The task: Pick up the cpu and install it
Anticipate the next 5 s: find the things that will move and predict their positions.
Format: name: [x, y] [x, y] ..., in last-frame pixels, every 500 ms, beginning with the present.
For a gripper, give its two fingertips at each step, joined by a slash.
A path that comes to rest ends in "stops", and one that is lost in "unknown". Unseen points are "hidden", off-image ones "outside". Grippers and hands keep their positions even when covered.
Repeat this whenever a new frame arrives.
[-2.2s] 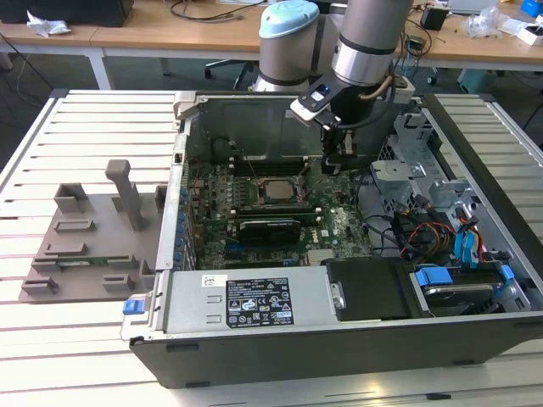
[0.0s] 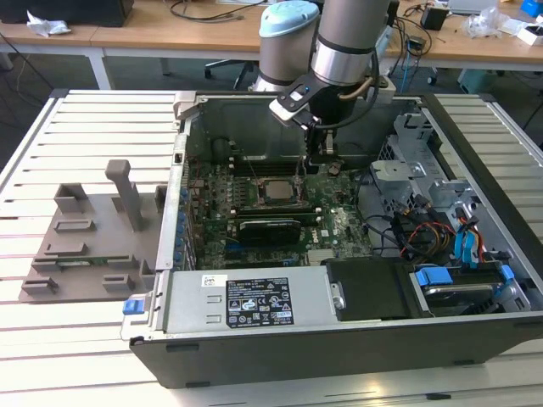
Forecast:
metal CPU socket retention plate: [298, 181] [292, 184] [285, 187] [279, 190] stops
gripper: [310, 173]/[310, 173] [305, 173]/[305, 173] [301, 173]/[301, 173] [298, 173]/[298, 173] [294, 175]/[294, 175] [292, 176]/[292, 176] [290, 176]/[290, 176] [287, 177]/[287, 177] [285, 177]/[285, 177] stops

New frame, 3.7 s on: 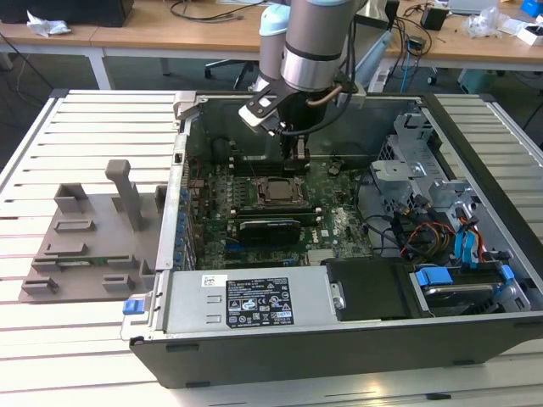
gripper: [286, 177]/[286, 177] [285, 177]/[285, 177] [284, 178]/[284, 178] [282, 178]/[282, 178] [280, 179]/[280, 179] [275, 183]/[275, 183] [271, 187]/[271, 187] [267, 188]/[267, 188] [266, 190]/[266, 190] [270, 190]/[270, 190] [274, 190]/[274, 189]

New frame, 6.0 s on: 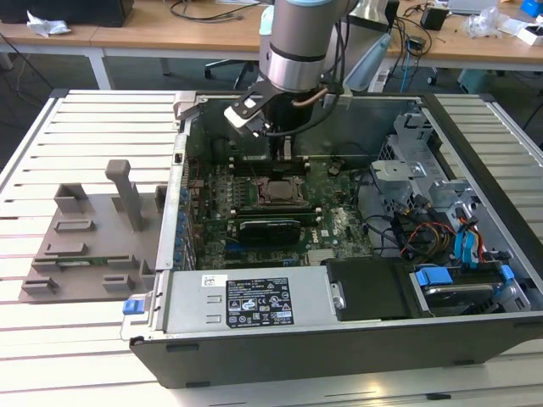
gripper: [275, 179]/[275, 179] [276, 172]/[275, 172] [276, 166]/[276, 166] stops

